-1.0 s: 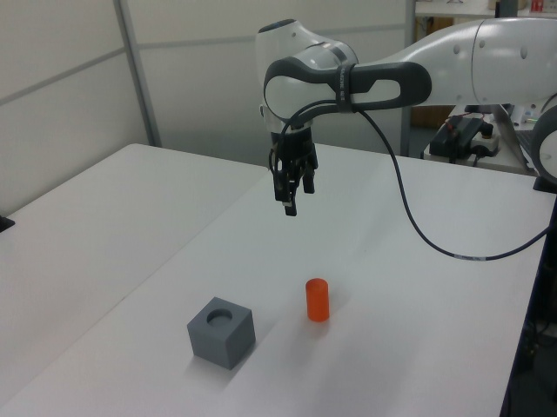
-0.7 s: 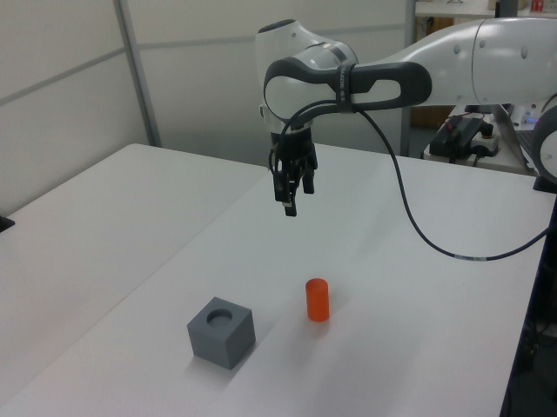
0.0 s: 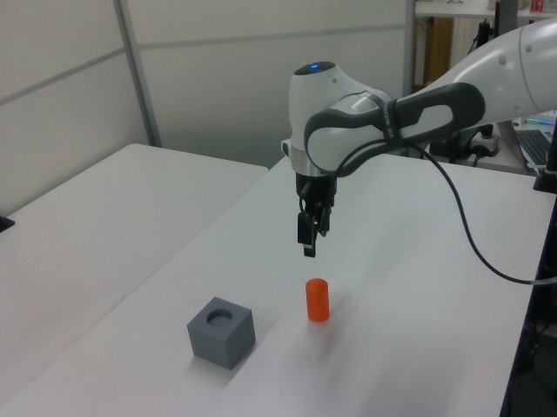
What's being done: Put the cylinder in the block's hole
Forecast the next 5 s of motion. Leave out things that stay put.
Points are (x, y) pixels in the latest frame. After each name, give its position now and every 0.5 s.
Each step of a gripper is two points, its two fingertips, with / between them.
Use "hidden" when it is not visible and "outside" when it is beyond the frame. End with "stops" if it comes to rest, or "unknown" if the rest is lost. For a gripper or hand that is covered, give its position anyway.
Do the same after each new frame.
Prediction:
orange cylinder: (318, 300) (318, 300) (318, 300) (317, 296) (308, 283) (272, 266) (235, 282) (222, 299) (217, 304) stops
gripper: (324, 232)/(310, 255) (322, 257)/(313, 285) (320, 273)/(315, 300) (318, 279)/(315, 295) (312, 262)/(307, 277) (276, 246)/(267, 259) (241, 262)/(230, 276) (225, 279)/(213, 294) (225, 278)/(210, 298) (231, 233)/(209, 258) (286, 193)/(266, 216)

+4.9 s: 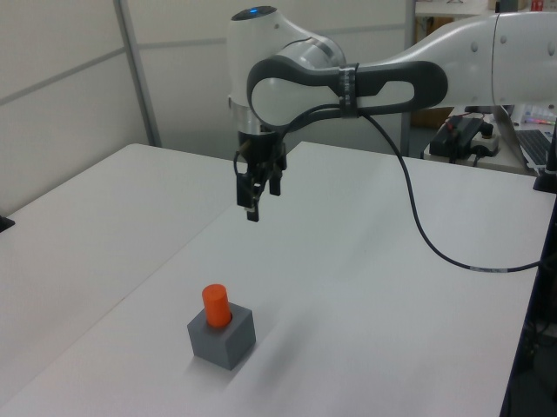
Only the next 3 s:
gripper: (274, 196)/(253, 219) (309, 190)/(292, 212) (308, 201)/(291, 224) stops

